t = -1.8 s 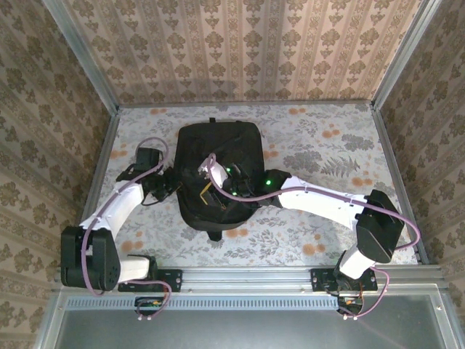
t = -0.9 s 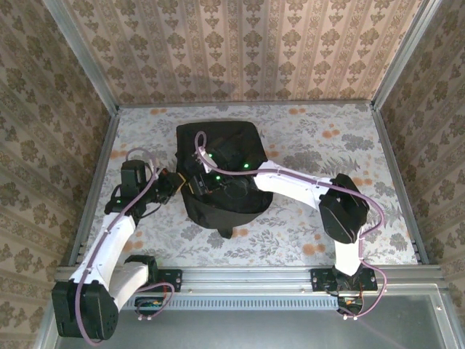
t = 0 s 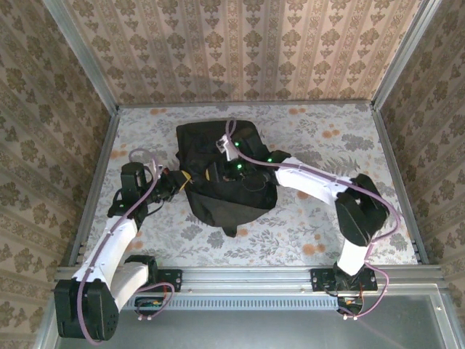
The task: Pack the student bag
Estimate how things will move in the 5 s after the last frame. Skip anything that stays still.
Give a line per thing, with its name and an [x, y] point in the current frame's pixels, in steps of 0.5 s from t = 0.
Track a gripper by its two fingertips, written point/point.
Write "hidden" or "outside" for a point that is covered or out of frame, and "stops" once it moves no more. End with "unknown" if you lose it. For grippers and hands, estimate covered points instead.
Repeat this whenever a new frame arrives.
left gripper: [190, 178]/[188, 177] [190, 178]/[187, 177] [190, 179]/[187, 177] [190, 181]/[187, 180] [190, 182]/[187, 181] [190, 180]/[188, 178] [191, 185]/[189, 184] stops
right gripper: [208, 180]/[206, 172] [193, 189]/[190, 181] [192, 194]/[189, 185] [195, 196]/[190, 185] [198, 190]/[193, 182] [192, 195]/[187, 187] [200, 202]/[195, 194] [207, 209]/[203, 201] [200, 214]/[200, 206] [205, 204]/[205, 195] [207, 204]/[207, 197]

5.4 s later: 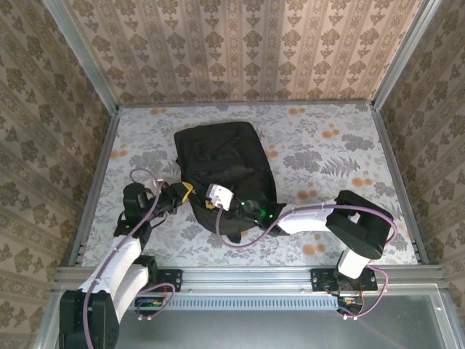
left gripper: [193, 188]/[191, 187] [193, 188]/[191, 187] [192, 188]/[190, 187] [191, 189]/[189, 188] [192, 191]/[190, 189] [193, 192]/[191, 190] [192, 192]/[189, 189] [189, 188]/[187, 186] [186, 180]/[185, 177] [182, 171]/[182, 168] [178, 178]/[178, 174]
right gripper: [207, 207]/[207, 201] [204, 206]/[209, 182] [196, 208]/[198, 182] [194, 207]/[195, 188] [195, 205]/[196, 193] [197, 204]/[197, 198] [198, 206]/[198, 201] [196, 205]/[197, 201] [194, 204]/[194, 200] [191, 202]/[191, 198] [187, 200]/[187, 197]

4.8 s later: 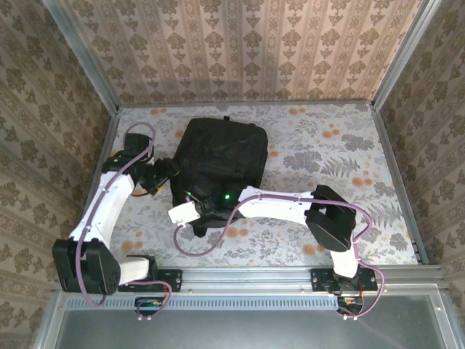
left gripper: [178, 172]/[178, 169] [178, 186]/[178, 182] [178, 195]/[177, 192] [177, 191]/[176, 188] [171, 182]/[170, 180] [168, 182]/[167, 179] [169, 189]/[168, 186] [171, 196]/[169, 193] [171, 195]/[169, 192] [170, 190]/[168, 187] [167, 189]/[166, 186]
right gripper: [187, 199]/[187, 196] [186, 202]/[187, 198] [189, 206]/[191, 202] [199, 208]/[201, 204] [188, 204]/[189, 200] [180, 204]/[181, 200] [182, 209]/[183, 204] [184, 214]/[185, 209] [192, 212]/[193, 207] [203, 206]/[206, 200] [206, 201]/[207, 196]

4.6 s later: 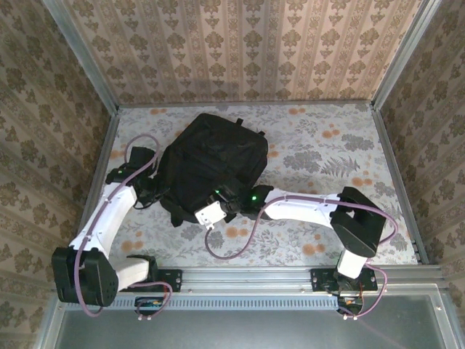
left gripper: [169, 189]/[168, 186] [167, 189]/[165, 186] [164, 190]/[162, 187] [166, 193]/[165, 190] [170, 199]/[168, 196] [179, 213]/[177, 210] [186, 205]/[183, 202] [187, 202]/[185, 199] stops
right gripper: [206, 204]/[209, 198] [206, 201]/[207, 195] [206, 197]/[205, 192] [206, 199]/[203, 193] [202, 204]/[198, 195] [196, 208]/[192, 199] [216, 216]/[211, 205] [219, 214]/[215, 203] [222, 214]/[218, 199] [221, 215]/[219, 194] [221, 216]/[220, 188]

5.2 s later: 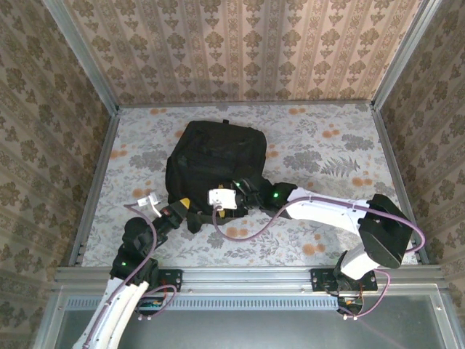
black backpack: [215, 172] [215, 173] [214, 173] [214, 173] [214, 174] [216, 177] [215, 178] [214, 178] [216, 175] [222, 172] [230, 169]
left gripper: [190, 201]/[187, 198] [189, 201]/[186, 198] [188, 201]/[186, 199] [189, 202]/[186, 199] [189, 207]/[186, 204] [190, 212]/[187, 209] [186, 215]/[184, 212] [190, 216]/[188, 213] [203, 217]/[201, 214] [204, 201]/[186, 199] [201, 181]/[165, 179]
right gripper: [221, 217]/[220, 186] [215, 227]/[211, 198] [208, 231]/[203, 205] [200, 224]/[199, 205] [201, 219]/[201, 211] [202, 220]/[202, 215] [207, 223]/[207, 218] [227, 216]/[227, 210] [247, 205]/[249, 199] [268, 187]/[286, 183] [289, 167]/[326, 166]

